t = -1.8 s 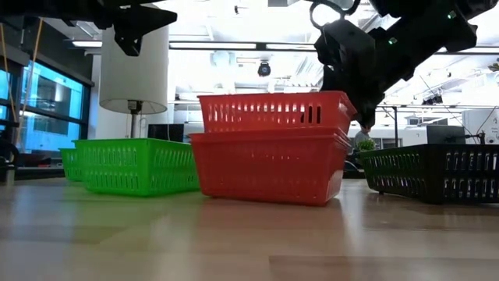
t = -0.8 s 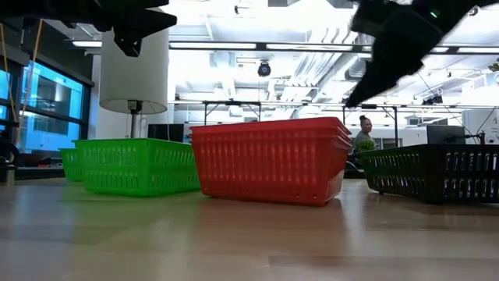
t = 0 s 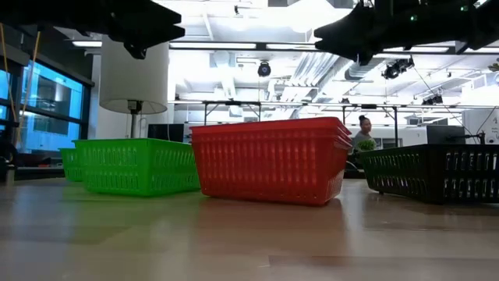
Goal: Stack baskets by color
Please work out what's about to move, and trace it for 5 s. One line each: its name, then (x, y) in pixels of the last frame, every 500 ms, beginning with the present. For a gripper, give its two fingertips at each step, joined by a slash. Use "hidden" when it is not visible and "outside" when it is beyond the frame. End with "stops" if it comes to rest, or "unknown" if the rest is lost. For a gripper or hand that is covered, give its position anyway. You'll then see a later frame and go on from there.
green plastic basket: (140, 166) (140, 166) (140, 166) (140, 166) (140, 166) (140, 166) (140, 166) (138, 162) (135, 156) (135, 165) (135, 165)
robot's left gripper: (185, 30)/(181, 19) (186, 21)/(182, 11) (186, 21)/(183, 10) (171, 70)/(174, 64) (113, 122)/(106, 126) (115, 138)/(107, 145) (117, 124)/(110, 125) (128, 133)/(131, 129) (124, 155)/(127, 155) (130, 130)/(133, 127) (123, 143)/(126, 142)
robot's right gripper: (313, 35)/(314, 45) (313, 42)/(314, 50) (313, 42)/(314, 50) (313, 45)/(315, 52) (313, 44)/(315, 52) (313, 44)/(315, 52) (313, 44)/(315, 52) (313, 44)/(315, 53) (313, 46)/(315, 56) stops

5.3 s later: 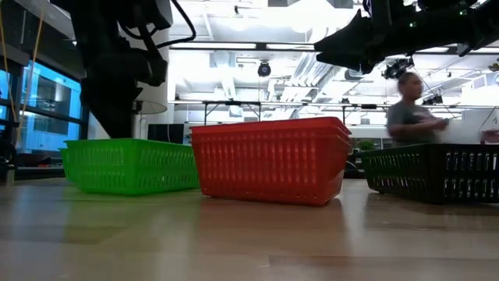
green plastic basket: (135, 165) (126, 157) (118, 149) (113, 117) (115, 102) (113, 123) (106, 131) (111, 133) (105, 126) (110, 106) (115, 120)
robot's left gripper: (122, 146)/(127, 145) (113, 166)/(116, 167) (113, 163)/(113, 163) (123, 72)/(123, 72) (129, 94)/(129, 94) (123, 116)/(123, 116) (122, 124)/(122, 124) (129, 126)/(129, 126) (131, 116)/(131, 116) (130, 99)/(130, 99) (137, 118)/(137, 118)

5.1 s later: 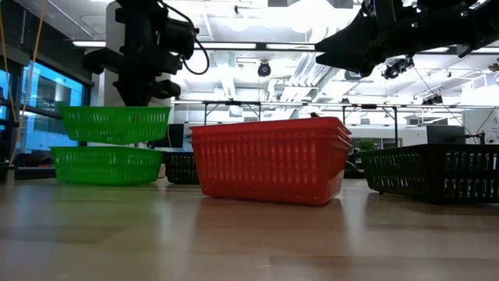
green plastic basket: (115, 124) (109, 130) (107, 136) (113, 141) (110, 144) (118, 146) stops
green plastic basket: (107, 165) (106, 165) (107, 165) (108, 165) (108, 165) (117, 165) stops
robot's left gripper: (137, 121)/(137, 121) (133, 126)/(133, 126) (128, 134)/(128, 134) (133, 135)/(132, 135) (141, 136)/(133, 134) (152, 133)/(144, 133) (159, 129)/(150, 129) (176, 125)/(166, 126) (195, 89)/(191, 89) (167, 88)/(163, 89) (172, 104)/(176, 105)

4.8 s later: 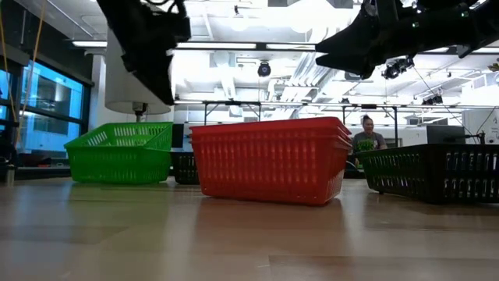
green plastic basket: (120, 146) (120, 146) (120, 146) (120, 146) (128, 146) (140, 144) (128, 142) (107, 149) (104, 159) stops
green plastic basket: (119, 165) (119, 165) (119, 165) (119, 165) (127, 165) (140, 165) (128, 165) (107, 165) stops
black plastic basket: (209, 168) (209, 168) (209, 168) (209, 168) (216, 168) (228, 168) hidden hidden hidden hidden hidden
robot's left gripper: (169, 105)/(172, 106) (167, 110)/(171, 112) (156, 111)/(169, 114) (150, 133)/(167, 136) (159, 137)/(167, 137) (174, 123)/(174, 123) (148, 126)/(148, 126) (128, 139)/(128, 139) (129, 140)/(132, 141) (183, 69)/(185, 67) (195, 34)/(196, 26)

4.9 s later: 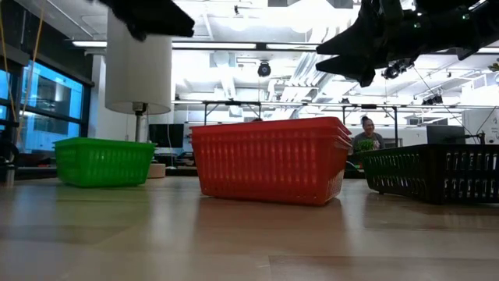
green plastic basket: (104, 159) (104, 159) (104, 159) (104, 159) (104, 159) (104, 159) (104, 159) (104, 159) (117, 160) (141, 160) (144, 161)
green plastic basket: (104, 165) (104, 165) (104, 165) (104, 165) (104, 165) (104, 165) (104, 165) (104, 165) (117, 165) (141, 165) (144, 165)
robot's left gripper: (195, 33)/(196, 26) (190, 24)/(189, 15) (190, 24)/(189, 16) (190, 20)/(191, 12) (174, 19)/(171, 10) (171, 22)/(168, 13) (155, 70)/(156, 69) (125, 130)/(125, 130) (151, 158)/(151, 158) (173, 160)/(173, 160) (183, 119)/(183, 119)
robot's right gripper: (315, 52)/(315, 67) (314, 62)/(317, 75) (318, 84)/(328, 93) (314, 129)/(317, 125) (302, 158)/(302, 153) (304, 167)/(304, 163) (318, 169)/(318, 169) (316, 169)/(316, 169) (313, 168)/(313, 168) (308, 166)/(308, 166) (307, 165)/(307, 165)

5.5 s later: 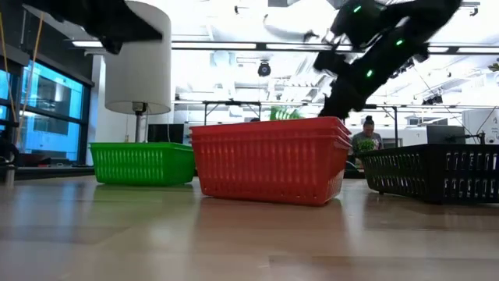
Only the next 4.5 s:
green plastic basket: (144, 161) (144, 161) (144, 161) (144, 161) (145, 160) (149, 157) (161, 159) (170, 162) stops
green plastic basket: (144, 165) (144, 165) (144, 165) (144, 165) (145, 165) (149, 162) (161, 164) (170, 166) stops
green plastic basket: (301, 136) (293, 89) (287, 56) (237, 68) (171, 91) (166, 112) (169, 131) (173, 139) (173, 150) (173, 157)
robot's left gripper: (165, 40)/(165, 40) outside outside outside outside outside outside outside outside outside
robot's right gripper: (309, 131)/(309, 131) (292, 54)/(292, 54) (292, 53)/(292, 53) (251, 53)/(251, 53) (164, 97)/(164, 97) (155, 117)/(155, 117) (165, 132)/(165, 132) (180, 145)/(180, 145) (179, 129)/(186, 124) (234, 117)/(236, 113)

